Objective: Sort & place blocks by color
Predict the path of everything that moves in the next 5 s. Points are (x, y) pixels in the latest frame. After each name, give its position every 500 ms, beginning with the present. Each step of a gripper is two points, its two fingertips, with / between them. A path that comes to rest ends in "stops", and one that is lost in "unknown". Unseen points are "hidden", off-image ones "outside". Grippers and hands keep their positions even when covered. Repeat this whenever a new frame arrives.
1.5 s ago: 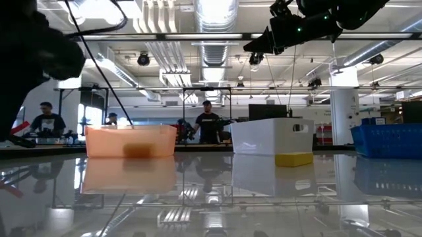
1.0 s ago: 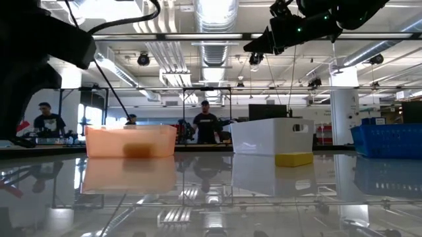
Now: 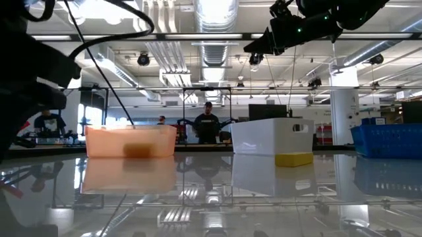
yellow block: hidden hidden (48, 132) (114, 101) (134, 116) hidden hidden hidden hidden hidden hidden
robot's left gripper: outside (5, 168)/outside (61, 132)/(53, 132) (124, 97)/(121, 96) (133, 116)/(130, 116) (145, 135)/(142, 136) (145, 139)/(141, 141) (150, 117)/(149, 118) (145, 101)/(150, 98) (104, 89)/(112, 81) outside/(15, 71)

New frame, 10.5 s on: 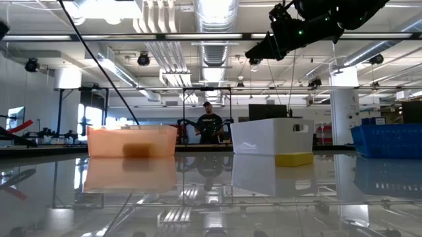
green block: hidden (130, 35) (198, 40) (221, 36) (218, 31) (217, 31) (217, 37) (218, 42) (222, 44) (226, 46) (278, 70)
robot's left gripper: outside (136, 45)/(141, 38) (200, 47)/(203, 44) (223, 41)/(226, 37) (218, 35)/(221, 27) (219, 34)/(221, 23) (221, 44)/(223, 34) (221, 45)/(223, 34) (220, 50)/(223, 37) (218, 52)/(223, 34) (201, 36)/(206, 24)
robot's right gripper: (246, 55)/(246, 55) (246, 50)/(245, 51) (247, 49)/(245, 49) (248, 39)/(246, 38) (246, 28)/(245, 25) (239, 25)/(235, 17) (218, 35)/(215, 28) (215, 40)/(213, 34) (215, 43)/(213, 40) (223, 48)/(221, 45) (252, 69)/(253, 68)

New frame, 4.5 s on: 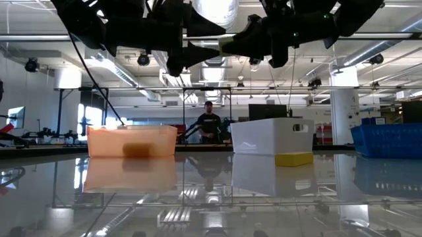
green block: (226, 46) (278, 70) (330, 93) (372, 112) hidden hidden hidden hidden hidden hidden hidden
robot's left gripper: (218, 52)/(223, 34) (201, 36)/(206, 24) (191, 18)/(196, 9) (191, 18)/(196, 9) (191, 19)/(196, 11) (191, 19)/(196, 11) (193, 27)/(197, 16) (195, 15)/outside (196, 15)/outside (191, 19)/outside (192, 18)/outside
robot's right gripper: (223, 48)/(221, 45) (252, 69)/(253, 68) (308, 99)/(310, 98) (384, 117)/(385, 118) (404, 137)/(404, 137) (394, 140)/(396, 140) (377, 124)/(381, 125) (325, 98)/(329, 103) (295, 81)/(292, 86) (304, 120)/(289, 121) (303, 146)/(284, 145)

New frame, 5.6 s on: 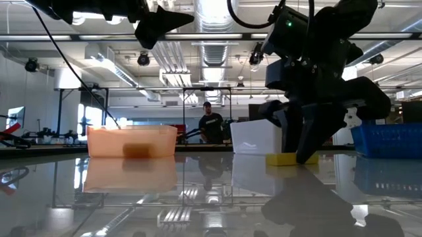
yellow block: (291, 159) (258, 130) (220, 54) (218, 9) (221, 5) (222, 5) (222, 5) (219, 16) (196, 46) (171, 77) (153, 102)
robot's left gripper: (192, 16)/outside (192, 9)/outside (192, 6)/outside (194, 3)/outside outside outside outside outside (207, 36)/(210, 33) (169, 78)/(171, 76) (146, 113)/(143, 112)
robot's right gripper: (295, 160)/(285, 159) (258, 132)/(252, 132) (210, 52)/(208, 53) outside outside/(218, 1) outside/(218, 1) outside/(218, 1) outside/(217, 10) (227, 13)/(228, 22) (245, 12)/(244, 20) (245, 19)/(245, 26)

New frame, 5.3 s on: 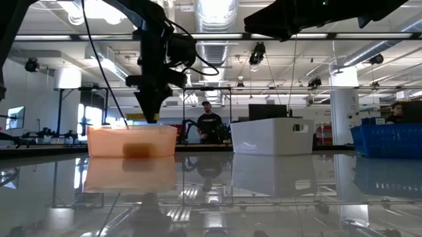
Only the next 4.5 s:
robot's left gripper: (151, 122)/(149, 122) (150, 133)/(147, 134) (149, 140)/(144, 142) (155, 121)/(152, 123) (184, 66)/(185, 63) (179, 34)/(181, 27) (176, 27)/(179, 20) (176, 13)/(179, 8) (173, 11)/(176, 6) (173, 15)/(176, 10)
robot's right gripper: (244, 23)/(245, 29) (245, 23)/(245, 29) (245, 23)/(245, 29) (245, 23)/(245, 30) (247, 34)/(248, 43) (301, 68)/(306, 85) (420, 80)/(417, 97) outside/(420, 126) outside/(404, 131) outside/(413, 134)

